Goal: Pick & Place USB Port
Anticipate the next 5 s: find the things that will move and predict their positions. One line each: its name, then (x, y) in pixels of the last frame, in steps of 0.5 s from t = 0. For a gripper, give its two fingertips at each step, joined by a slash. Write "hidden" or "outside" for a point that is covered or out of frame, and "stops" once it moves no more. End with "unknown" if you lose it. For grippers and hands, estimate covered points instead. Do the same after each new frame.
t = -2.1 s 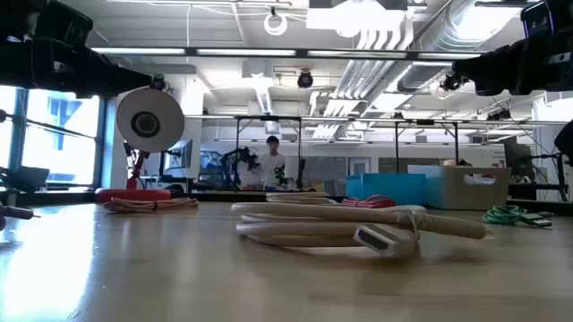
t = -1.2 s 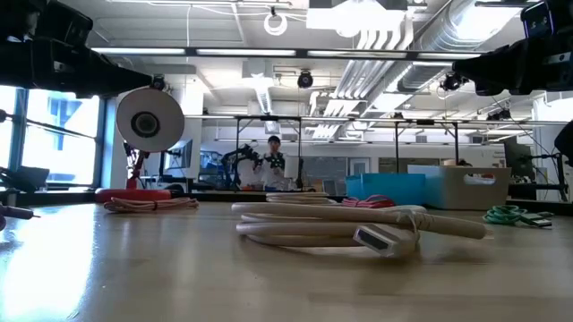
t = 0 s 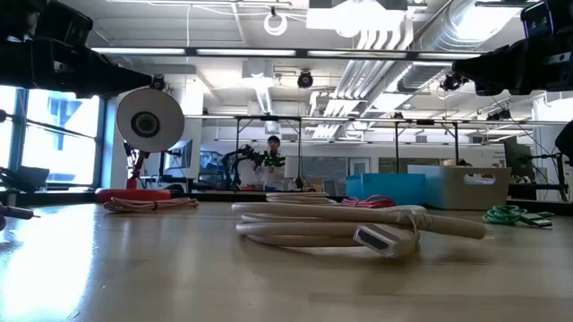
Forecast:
robot's left gripper: (149, 85)/(149, 85) (149, 85)/(149, 85) (149, 83)/(149, 83) (149, 83)/(149, 83) (152, 86)/(152, 86) (152, 77)/(149, 77) (154, 79)/(147, 78) (151, 86)/(142, 86) (149, 85)/(139, 84) stops
robot's right gripper: (454, 68)/(454, 68) (450, 61)/(450, 61) (453, 48)/(453, 48) (448, 65)/(448, 65) (441, 66)/(440, 66) (430, 76)/(426, 82) (402, 105)/(404, 113) (364, 142)/(369, 149) (360, 187)/(369, 190) (358, 206)/(367, 207) (358, 220)/(365, 218)

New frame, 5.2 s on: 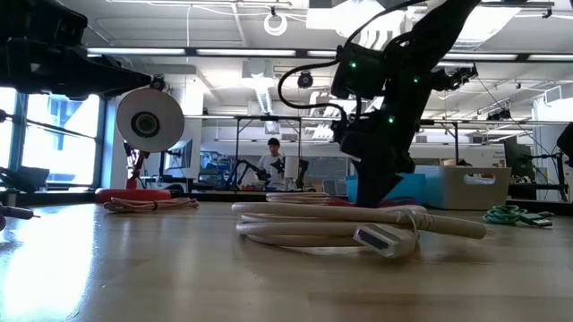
red coiled cable: (370, 205) (368, 189) (373, 130) (377, 118) (376, 150) hidden hidden hidden hidden hidden hidden
robot's left gripper: (146, 84)/(134, 83) (144, 83)/(129, 81) (144, 83)/(129, 81) (144, 83)/(129, 81) (144, 83)/(129, 81) (144, 83)/(129, 81) (151, 74)/(141, 72) (204, 46)/(198, 46) (251, 115)/(245, 123) (284, 145)/(278, 150) (282, 182)/(273, 185)
robot's right gripper: (360, 219)/(364, 218) (361, 212)/(362, 212) (363, 122)/(364, 122) (375, 112)/(376, 113) (371, 160)/(372, 160) (358, 159)/(370, 161) (331, 98)/(336, 108) (338, 46)/(329, 64) outside outside outside

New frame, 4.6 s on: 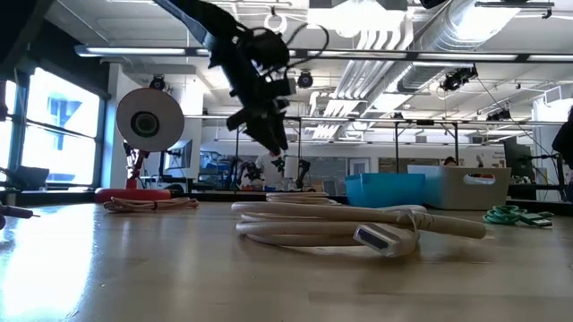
white coiled cable: (300, 199) (300, 199) (300, 199) (295, 189) (289, 176) (299, 145) (313, 109) (327, 73) (337, 67) (347, 60) (355, 56)
robot's left gripper: (284, 154)/(277, 158) (282, 190)/(274, 193) (288, 194)/(281, 198) (280, 206)/(277, 209) (271, 190)/(271, 190) (286, 70)/(285, 70) (304, 60)/(303, 60) (307, 58)/(306, 57) (314, 44)/(313, 44) (318, 51)/(317, 50) (318, 54)/(314, 52)
robot's right gripper: outside outside (449, 2)/(417, 20) (446, 13)/(415, 31) (434, 17)/(408, 33) (394, 40)/(384, 39) (381, 11)/(375, 7) (355, 39)/(355, 27) (346, 45)/(347, 31) (348, 41)/(348, 37) (357, 37)/(357, 37)

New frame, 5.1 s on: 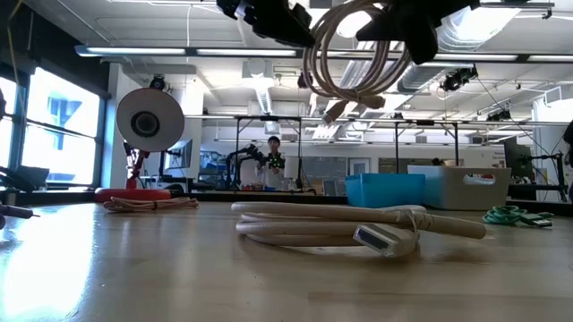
white coiled cable: (356, 55) (405, 50) (412, 60) (420, 70) (428, 80) (449, 115) (454, 128) (456, 144) (455, 156) (452, 164) (461, 177)
robot's left gripper: (316, 49)/(311, 46) (283, 64)/(276, 61) (262, 67)/(251, 66) (256, 63)/(245, 66) (249, 67)/(239, 69) (242, 70)/(231, 73) (241, 71)/(231, 73) stops
robot's right gripper: (358, 35)/(358, 35) (403, 28)/(403, 28) (440, 21)/(440, 21) (418, 21)/(418, 21) (432, 71)/(433, 71) (448, 107)/(448, 107) (459, 123)/(459, 123) (461, 145)/(461, 144) (455, 159)/(456, 158) (454, 160)/(457, 157) (463, 154)/(469, 145)

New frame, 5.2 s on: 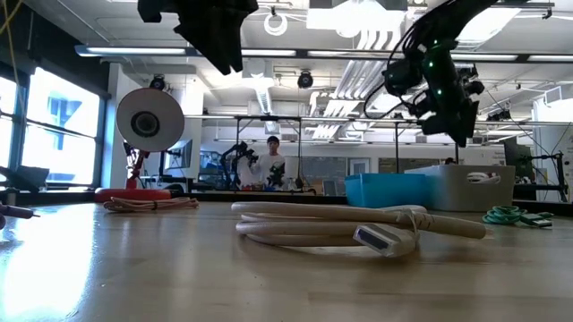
green coiled cable: (516, 216) (516, 216) (516, 216) (516, 216) (516, 216) (516, 216) (501, 209) (466, 190) (430, 171) (372, 91) (373, 128)
robot's left gripper: (238, 72)/(227, 75) (198, 81)/(187, 84) (192, 79)/(180, 82) (187, 73)/(173, 76) (163, 77)/(146, 77) (151, 68)/(131, 68) (153, 65)/(134, 65) (160, 64)/(141, 65) (176, 59)/(161, 63) (181, 49)/(169, 56) (163, 59)/(150, 63)
robot's right gripper: (468, 143)/(474, 134) (452, 96)/(456, 99) (466, 39)/(455, 53) (493, 78)/(472, 84) (502, 115)/(475, 114) (526, 161)/(496, 156) (532, 218)/(500, 208) (494, 221)/(488, 218) (423, 168)/(423, 168) (353, 78)/(353, 78) (360, 129)/(360, 129)

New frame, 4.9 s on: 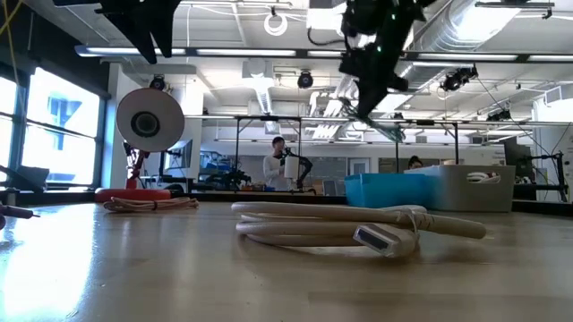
green coiled cable: (372, 121) (379, 158) hidden hidden hidden hidden hidden hidden hidden hidden hidden
robot's left gripper: (167, 57)/(154, 62) (162, 59)/(149, 64) (165, 58)/(151, 63) (102, 63)/(79, 56) (4, 25)/outside outside outside outside outside outside outside
robot's right gripper: (361, 117)/(362, 117) (371, 155)/(371, 155) (371, 156)/(378, 157) (335, 122)/(341, 122) (321, 109)/(323, 110) (315, 95)/(314, 97) (309, 85)/(308, 90) (310, 79)/(309, 85) (315, 67)/(310, 74) stops

